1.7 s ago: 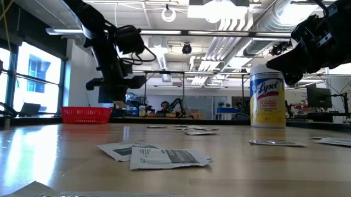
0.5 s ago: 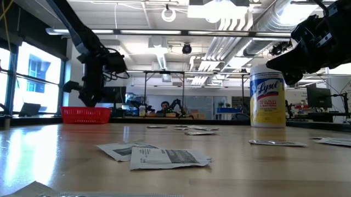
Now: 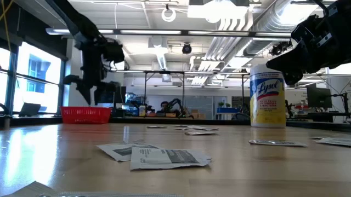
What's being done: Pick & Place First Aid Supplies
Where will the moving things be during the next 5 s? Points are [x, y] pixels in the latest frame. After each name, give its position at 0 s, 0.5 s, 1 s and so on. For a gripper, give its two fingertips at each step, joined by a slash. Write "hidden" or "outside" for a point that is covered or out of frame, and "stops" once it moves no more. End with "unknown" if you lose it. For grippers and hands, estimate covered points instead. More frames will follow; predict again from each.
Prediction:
small paper packet: [182, 129] [182, 129] [182, 129] [182, 129] [185, 129] [186, 129] [186, 129] [185, 129] [181, 127] [172, 121] [162, 116]
robot's left gripper: [92, 102]/[98, 103] [158, 96]/[163, 94] [183, 118]/[190, 118] [184, 118]/[191, 119] [182, 129]/[189, 130] [181, 126]/[189, 128] [189, 121]/[197, 123] [181, 130]/[189, 132] [180, 137]/[181, 137] [180, 129]/[180, 129] [168, 111]/[168, 111]

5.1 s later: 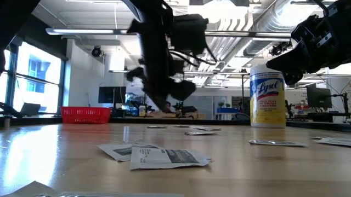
small paper packet: [160, 114] [139, 124] [134, 126] [134, 126] [134, 126] [134, 125] [127, 117] [111, 97] hidden hidden hidden
robot's left gripper: [160, 107]/[160, 107] [132, 84]/[132, 84] [137, 112]/[139, 113] [138, 121]/[145, 123] [132, 128]/[139, 130] [130, 132]/[131, 132] [132, 112]/[132, 112] [110, 94]/[110, 94] [98, 108]/[99, 108] [97, 107]/[102, 108] [145, 91]/[149, 90]

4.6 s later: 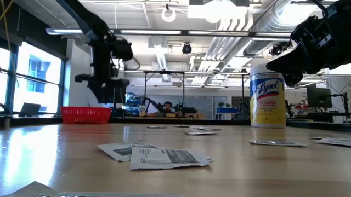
white printed wipe packet: [157, 127] [157, 127] [157, 127] [157, 127] [163, 124] [180, 112] [215, 69] [220, 59] [219, 63] [217, 60] [220, 57]
robot's left gripper: [103, 101]/[107, 102] [156, 93]/[160, 92] [168, 118]/[170, 120] [165, 128]/[167, 129] [164, 129]/[164, 130] [189, 100]/[189, 100] [223, 47]/[223, 47] [227, 39]/[227, 39] [226, 42]/[226, 42] [225, 43]/[225, 43] [227, 38]/[227, 38]
robot's right gripper: [267, 67]/[267, 67] [267, 67]/[267, 67] [267, 66]/[267, 67] [267, 66]/[267, 67] [267, 66]/[267, 67] [265, 52]/[265, 53] [293, 0]/[292, 1] outside [231, 36]/[224, 37] [223, 50]/[220, 50] [228, 51]/[223, 50]

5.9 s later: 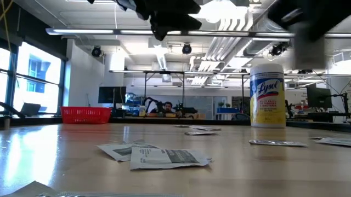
robot's left gripper: [200, 27]/[200, 13] [189, 45]/[189, 34] [187, 49]/[185, 40] [185, 52]/[184, 44] stops
robot's right gripper: [322, 37]/[321, 37] outside outside outside outside outside outside outside outside outside outside

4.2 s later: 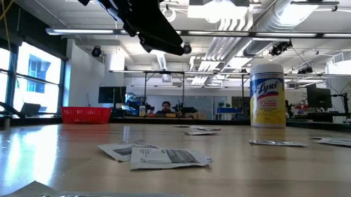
white printed wipe packet: [337, 142] [337, 142] [337, 142] [335, 141] [334, 138] [332, 126] [331, 109] hidden hidden hidden hidden
robot's right gripper: outside outside outside outside outside outside outside outside outside outside [274, 56]/[268, 60]

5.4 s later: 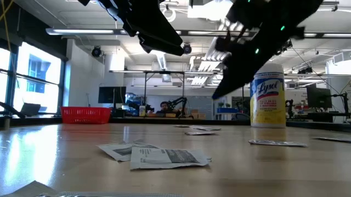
white printed wipe packet: [207, 129] [208, 129] [223, 131] [238, 133] [254, 133] [274, 124] [294, 114] hidden hidden hidden hidden
robot's right gripper: [212, 101]/[214, 100] [211, 131]/[214, 129] [250, 129]/[248, 130] [273, 117]/[265, 115] [271, 143]/[263, 139] [261, 141]/[260, 141] [297, 115]/[297, 115] outside outside outside [222, 73]/[222, 76]

